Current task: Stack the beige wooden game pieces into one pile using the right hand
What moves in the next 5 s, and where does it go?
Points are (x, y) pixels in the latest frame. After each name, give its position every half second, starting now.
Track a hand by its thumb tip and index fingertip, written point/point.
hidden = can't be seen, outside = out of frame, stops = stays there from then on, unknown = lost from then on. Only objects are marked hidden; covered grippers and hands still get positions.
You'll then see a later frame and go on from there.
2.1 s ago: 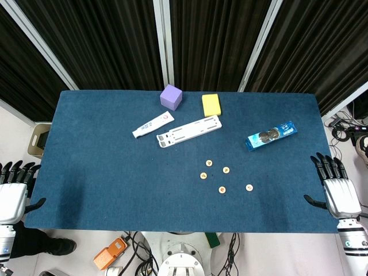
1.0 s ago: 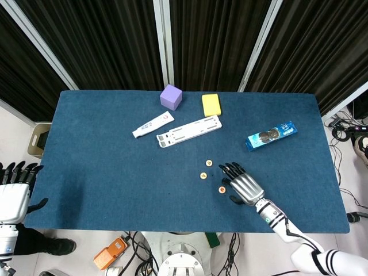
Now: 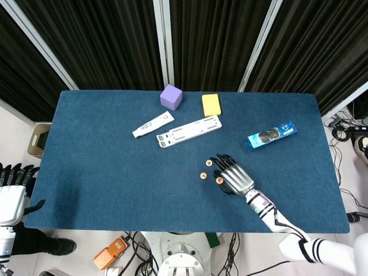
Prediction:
beige wooden game piece: (220, 181) (208, 175) (204, 175) stops
beige wooden game piece: (209, 163) hidden hidden hidden (209, 163) (209, 163) (208, 168) (208, 174) (205, 175) stops
right robot hand: (221, 185)/(216, 175) (209, 180)/(204, 171) (206, 179)/(201, 171) (205, 179)/(200, 171) (214, 168)/(209, 156) (211, 167)/(208, 158) (211, 171)/(207, 163) (210, 178)/(206, 170) (208, 178)/(204, 169) (210, 177)/(206, 167) (227, 174)/(223, 165)

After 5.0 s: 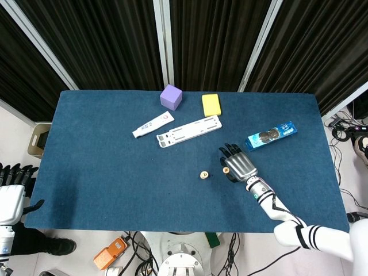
beige wooden game piece: (226, 170) (226, 170) (221, 170) (206, 174) stops
beige wooden game piece: hidden hidden hidden hidden hidden hidden (249, 187) (249, 187) (249, 187) (241, 181) (219, 172)
right robot hand: (227, 174)/(223, 165) (228, 174)/(224, 165) (223, 174)/(219, 165) (208, 178)/(203, 168) (207, 178)/(202, 168) (208, 177)/(202, 166) (231, 184)/(224, 170) (250, 192)/(246, 178) (251, 192)/(247, 181) (242, 186)/(239, 176) (221, 177)/(217, 167)

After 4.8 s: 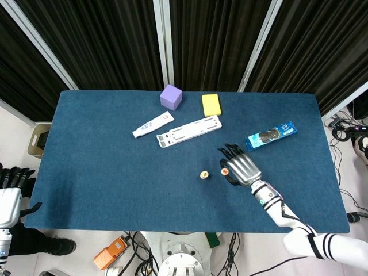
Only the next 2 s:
beige wooden game piece: (225, 171) (208, 174) (206, 174) stops
right robot hand: (226, 176)/(223, 166) (210, 178)/(205, 169) (208, 178)/(203, 168) (206, 178)/(201, 168) (226, 170)/(217, 152)

